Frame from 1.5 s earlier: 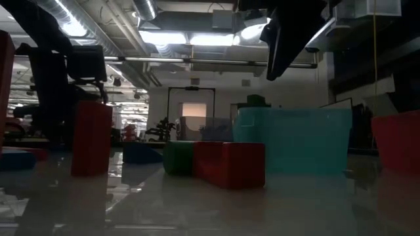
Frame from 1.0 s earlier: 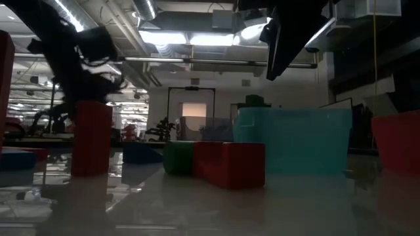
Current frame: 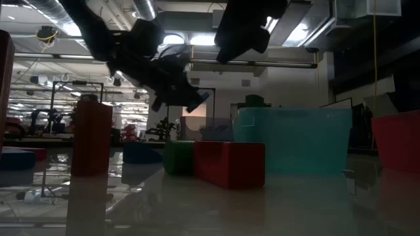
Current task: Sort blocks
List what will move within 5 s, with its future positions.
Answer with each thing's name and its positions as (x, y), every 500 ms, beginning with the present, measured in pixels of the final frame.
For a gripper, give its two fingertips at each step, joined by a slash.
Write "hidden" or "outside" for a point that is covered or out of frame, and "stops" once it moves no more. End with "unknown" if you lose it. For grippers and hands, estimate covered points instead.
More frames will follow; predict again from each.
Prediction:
red arch block: (229, 165) (229, 165) (229, 165) (229, 165) (227, 165) (214, 163) (211, 163) (223, 164) (232, 165) (223, 166) (220, 167)
green cylinder block: (181, 158) (181, 158) (181, 158) (181, 158) (181, 158) (177, 157) (172, 155) stops
robot's left gripper: (199, 103)/(202, 100) (203, 110)/(208, 106) (202, 100)/(206, 95) (183, 84)/(186, 80) (168, 95)/(169, 91) (168, 94)/(168, 90) (166, 96)/(166, 92) (164, 98)/(164, 95) stops
robot's right gripper: (210, 35)/(214, 52) (189, 85)/(189, 96) (185, 71)/(187, 85) (192, 17)/(215, 51) (207, 98)/(240, 118) (187, 107)/(220, 124) (180, 81)/(213, 100) (189, 129)/(214, 138) (187, 144)/(208, 150) (143, 72)/(164, 84) (102, 2)/(136, 39)

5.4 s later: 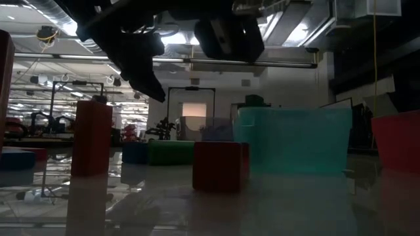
red arch block: (220, 167) (220, 167) (220, 167) (220, 167) (220, 167) (223, 167) (225, 167) (225, 167) (228, 167) (251, 171) (276, 177)
robot's right gripper: outside/(63, 5) outside/(89, 18) outside (160, 51)/(243, 88) (180, 89)/(238, 115) (199, 130)/(248, 148) (201, 138)/(246, 154) (207, 147)/(256, 161) (223, 162)/(278, 174) (228, 165)/(289, 176) (250, 165)/(319, 171)

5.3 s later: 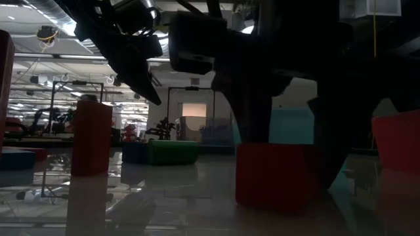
red arch block: (280, 178) (281, 179) (281, 179) (281, 179) (281, 179) (281, 179) (296, 180) (324, 156) (395, 66) (404, 50) hidden
robot's left gripper: (159, 102)/(156, 100) (159, 102)/(156, 100) (158, 103)/(156, 100) (158, 102)/(156, 100) (159, 102)/(156, 101) (159, 103)/(156, 101) (159, 102)/(156, 101) (159, 102)/(156, 101) (159, 102)/(156, 101) (148, 108)/(145, 106) (143, 104)/(134, 100)
robot's right gripper: (248, 164)/(313, 171) (224, 145)/(281, 154) (216, 76)/(296, 91) (259, 120)/(351, 127) (248, 123)/(327, 133) (250, 169)/(328, 184) (271, 176)/(318, 184) (277, 161)/(320, 166) (390, 50)/outside outside outside

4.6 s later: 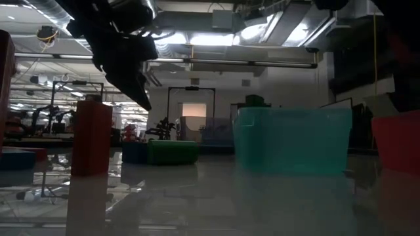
green cylinder block: (173, 153) (173, 153) (173, 153) (173, 153) (174, 153) (187, 136) (216, 95) (240, 62) hidden hidden hidden
robot's left gripper: (148, 108)/(144, 105) (141, 103)/(132, 99) (155, 101)/(145, 94) (173, 120)/(165, 115) (175, 153)/(170, 154) (175, 155)/(170, 156) (209, 83)/(205, 82) (247, 62)/(247, 61) (259, 75)/(260, 74) (189, 75)/(178, 69) (130, 111)/(103, 108)
robot's right gripper: outside outside outside outside outside outside (415, 76)/(413, 73) (372, 61)/(377, 70) (365, 59)/(373, 70) (314, 51)/(331, 69) (235, 21)/(262, 51)

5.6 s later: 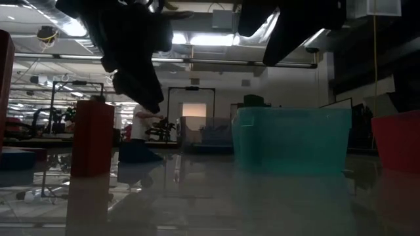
blue wedge block: (138, 153) (139, 153) (136, 153) (130, 153) (141, 135) (179, 98) hidden hidden hidden hidden hidden
robot's left gripper: (155, 109)/(156, 99) (140, 139)/(144, 135) (136, 153)/(139, 151) (123, 155)/(116, 157) (128, 145)/(121, 147) (181, 89)/(179, 91) (196, 85)/(197, 87) (182, 77)/(182, 80) (124, 63)/(116, 57) (99, 67)/(88, 60) (98, 65)/(86, 57)
robot's right gripper: (233, 19)/(260, 50) (232, 19)/(259, 50) (232, 19)/(259, 50) (232, 19)/(259, 50) (192, 2)/(226, 40) (171, 2)/(211, 45) (167, 17)/(209, 59) outside/(173, 33) outside/(131, 1) (95, 4)/outside (99, 89)/(77, 68)

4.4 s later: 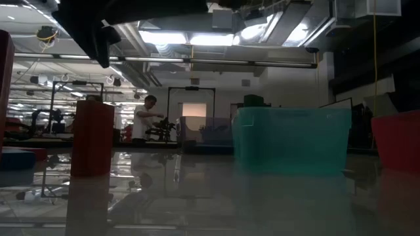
red rectangular block: (92, 139) (92, 139) (94, 139) (100, 135) (142, 102) (233, 45) (329, 23) (407, 5) hidden hidden hidden
robot's left gripper: (104, 66)/(93, 59) (97, 65)/(86, 57) (98, 65)/(87, 57) (80, 70)/(74, 62) (9, 64)/(14, 59) outside outside outside outside outside outside
robot's right gripper: (94, 1)/outside (97, 71)/(75, 52) (102, 128)/(77, 105) (92, 121)/(86, 115) (131, 76)/(126, 75) (234, 34)/(227, 37) (322, 9)/(312, 14) outside outside outside outside

